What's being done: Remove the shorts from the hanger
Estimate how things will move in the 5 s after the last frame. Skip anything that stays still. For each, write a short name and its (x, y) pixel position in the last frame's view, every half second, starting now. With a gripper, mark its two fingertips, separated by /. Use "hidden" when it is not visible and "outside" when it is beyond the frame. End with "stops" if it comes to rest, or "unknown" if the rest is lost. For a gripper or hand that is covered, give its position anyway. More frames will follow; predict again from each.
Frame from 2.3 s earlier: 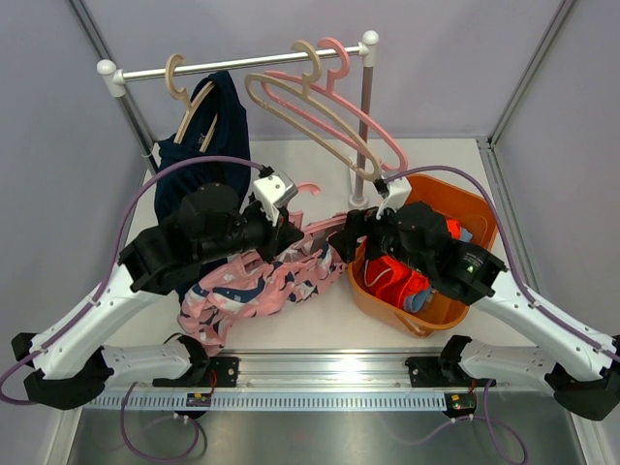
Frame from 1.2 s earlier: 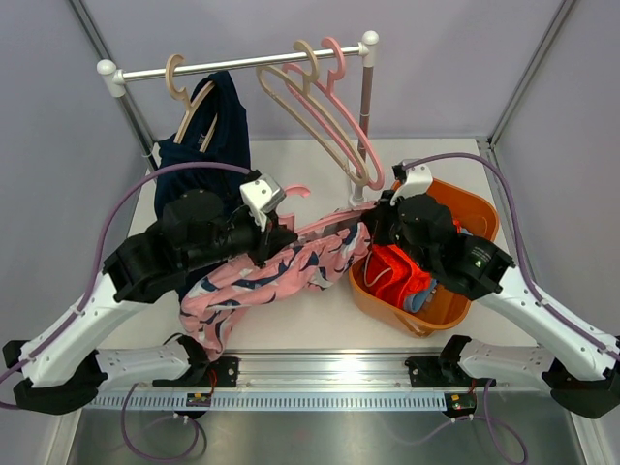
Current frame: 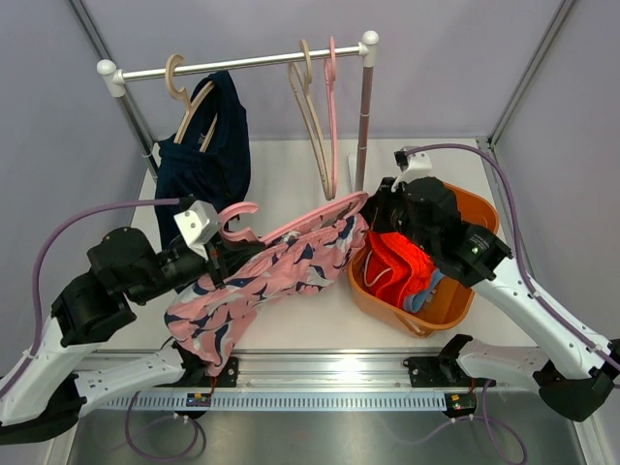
pink patterned shorts: (262, 274) (262, 275) (262, 279) (262, 278) (265, 287) (314, 282) (424, 211) (476, 230) (451, 212) (432, 241) (425, 254)
pink plastic hanger: (276, 244) (274, 224) (282, 195) (269, 160) (205, 127) (171, 125) (207, 158) (209, 161) (212, 165) (213, 170) (217, 175)
robot's left gripper: (263, 242)/(264, 243) (257, 233)/(257, 234) (283, 192)/(284, 193) (256, 161)/(257, 161) (202, 141)/(203, 141) (160, 122)/(161, 123) (200, 151)/(201, 151) (203, 154)/(204, 154) (207, 158)/(208, 158) (208, 164)/(208, 164) (210, 166)/(211, 166)
robot's right gripper: (364, 204)/(364, 204) (353, 213)/(353, 213) (314, 240)/(314, 240) (301, 252)/(301, 252) (300, 258)/(300, 258) (317, 223)/(317, 223) (607, 112)/(607, 112) (513, 98)/(513, 98) (541, 55)/(541, 55) (444, 156)/(444, 156) (389, 240)/(389, 240)

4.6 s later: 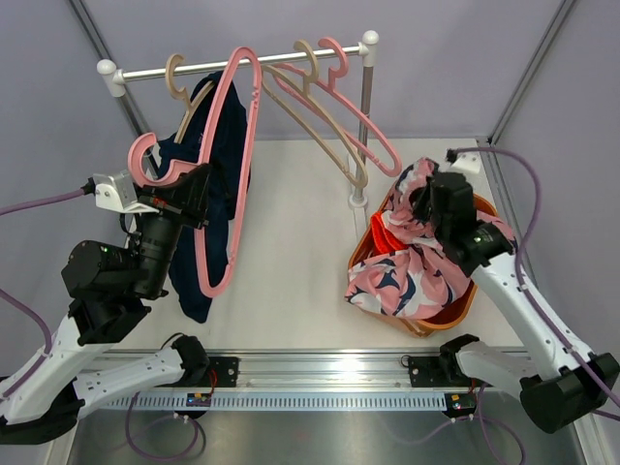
pink plastic hanger: (213, 171) (218, 176) (232, 178) (229, 164) (241, 141) (257, 130) (267, 124) stops
robot's left gripper: (208, 164)/(209, 164) (213, 169)/(214, 169) (227, 160)/(228, 160) (239, 142)/(240, 142) (244, 99)/(246, 99) (252, 77)/(255, 77) (265, 83)/(268, 83) (263, 90)/(279, 93) (238, 84)/(272, 89) (194, 95)/(235, 96) (177, 117)/(220, 116)
robot's right gripper: (422, 196)/(422, 196) (385, 240)/(385, 240) (389, 230)/(403, 237) (407, 207)/(427, 215) (416, 210)/(438, 217) (422, 215)/(445, 222) (423, 216)/(447, 223) (423, 216)/(447, 223) (423, 217)/(447, 224) (421, 219)/(445, 226) (414, 219)/(438, 226)

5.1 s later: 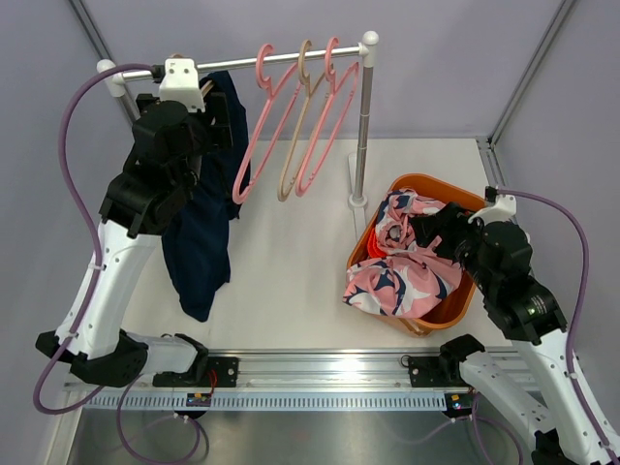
navy blue shorts: (201, 192) (201, 192) (204, 192) (209, 192) (212, 192) (212, 193) (222, 222) (239, 268) (254, 282) (262, 282) (265, 280)
beige plastic hanger: (194, 126) (194, 126) (195, 126) (198, 126) (198, 126) (203, 127) (219, 166) (252, 225) (279, 256) (288, 255) (289, 251)
robot's left gripper: (174, 119)/(218, 117) (154, 110)/(196, 106) (182, 105)/(206, 105) (189, 106)/(202, 105) (195, 106)/(197, 106) (200, 103)/(201, 103) (214, 137)/(215, 137) (257, 213)/(257, 213) (286, 246)/(287, 247) (300, 249)/(300, 250) (301, 248)/(302, 249)
robot's right gripper: (413, 219)/(437, 226) (411, 219)/(436, 226) (411, 221)/(436, 227) (411, 221)/(435, 228) (410, 222)/(435, 229) (410, 222)/(434, 229) (408, 222)/(432, 228) (401, 225)/(426, 230) (360, 246)/(378, 242) (335, 249)/(354, 242) (339, 242)/(345, 241)

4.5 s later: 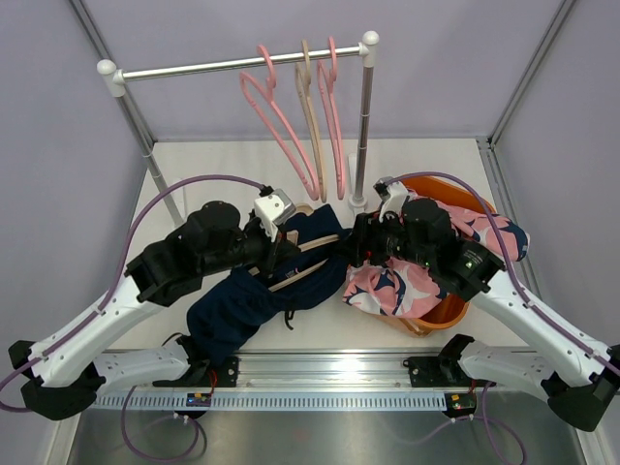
navy blue shorts: (262, 282) (265, 280) (269, 278) (267, 277) (264, 278) (269, 289) (281, 288) (407, 209) (519, 192) (439, 206) (421, 257)
beige plastic hanger: (288, 255) (289, 251) (291, 247) (285, 246) (278, 246) (286, 222) (264, 201) (250, 205) (250, 211) (249, 216) (247, 221)
robot's left gripper: (300, 249)/(300, 250) (301, 248)/(302, 249) (296, 244)/(297, 245) (291, 244)/(292, 244) (280, 245)/(280, 245) (282, 215)/(283, 216) (253, 191)/(253, 191) (236, 195)/(236, 195) (239, 200)/(240, 200) (239, 203)/(240, 203) (238, 205)/(238, 205)
robot's right gripper: (335, 249)/(354, 242) (339, 242)/(344, 241) (359, 225)/(359, 225) (381, 211)/(381, 211) (367, 218)/(367, 218) (319, 248)/(319, 248) (330, 233)/(330, 233) (567, 108)/(567, 108) (561, 69)/(561, 69) (490, 103)/(490, 103) (409, 266)/(410, 266)

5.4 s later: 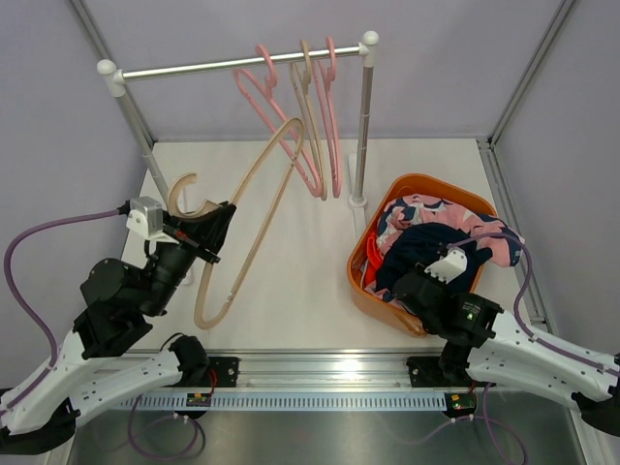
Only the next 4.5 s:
beige plastic hanger: (243, 220) (211, 208) (209, 202) (205, 162) (204, 128) (214, 129) (218, 132) (211, 135) stops
robot's left gripper: (233, 204)/(234, 204) (201, 185)/(202, 185) (206, 164)/(207, 164) (201, 107)/(202, 107) (206, 90)/(207, 90) (215, 95)/(216, 95) (218, 101)/(218, 101) (212, 103)/(221, 102) (192, 105)/(227, 106) (200, 165)/(233, 173)
robot's right gripper: (398, 276)/(405, 280) (401, 237)/(425, 247) (394, 228)/(423, 235) (376, 228)/(406, 229) (375, 226)/(404, 227) (371, 227)/(401, 227) (366, 228)/(397, 228) stops

